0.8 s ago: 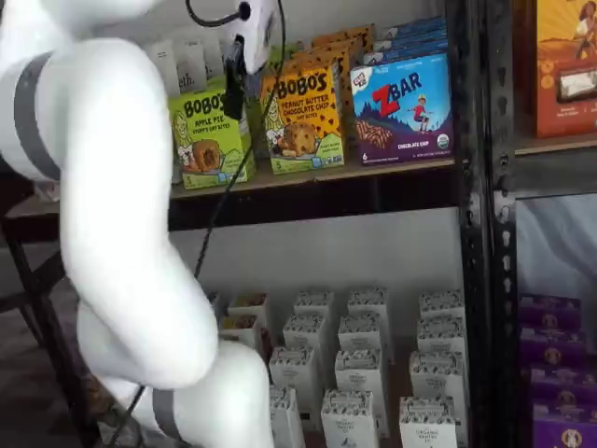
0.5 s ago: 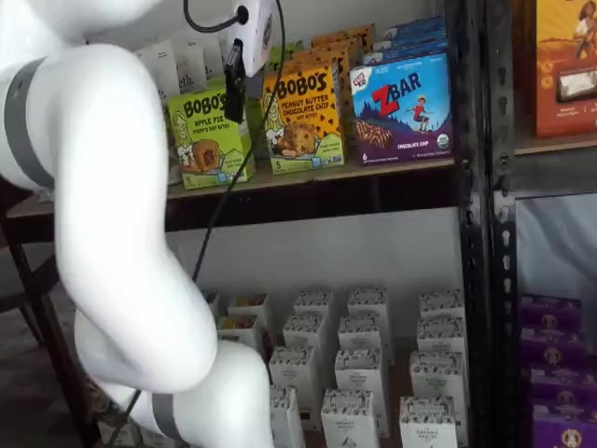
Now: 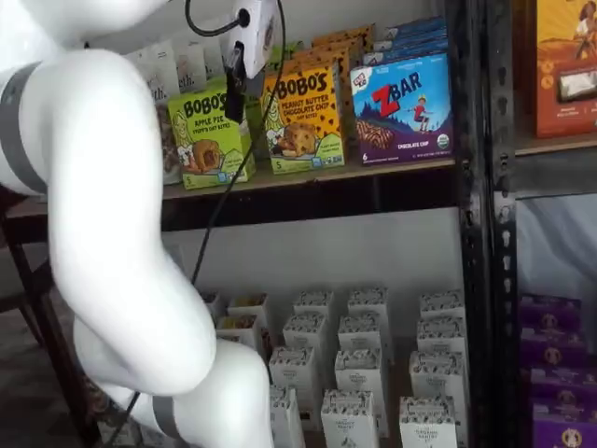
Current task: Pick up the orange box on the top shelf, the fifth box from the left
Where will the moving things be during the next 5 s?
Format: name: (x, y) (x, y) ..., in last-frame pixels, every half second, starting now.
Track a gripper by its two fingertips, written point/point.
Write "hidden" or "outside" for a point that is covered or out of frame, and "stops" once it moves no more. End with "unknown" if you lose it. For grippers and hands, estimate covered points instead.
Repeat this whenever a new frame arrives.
gripper: (236, 117)/(255, 94) (240, 101)/(259, 77) (246, 87)/(265, 61) (257, 83)/(276, 50) (271, 89)/(288, 56) (285, 97)/(301, 63) (294, 99)/(308, 69) (299, 98)/(312, 71) (306, 102)/(318, 77) (310, 107)/(321, 82) (309, 112)/(320, 89)

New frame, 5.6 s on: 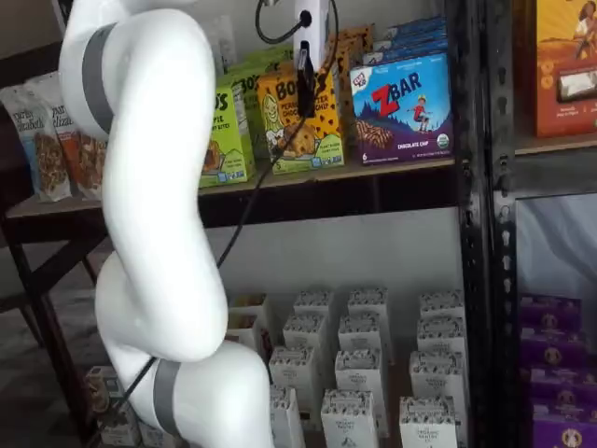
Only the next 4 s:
orange Bobo's peanut butter chocolate chip box: (302, 118) (302, 118) (301, 118) (301, 119) (300, 119) (300, 118) (299, 118) (293, 119) (284, 119)
gripper: (309, 112)/(318, 92) (309, 110)/(317, 93) (309, 110)/(317, 93) (309, 109)/(316, 96) (309, 110)/(315, 96) (308, 110)/(314, 98) (308, 108)/(313, 98) (302, 105)/(306, 97) (289, 108)/(294, 100)

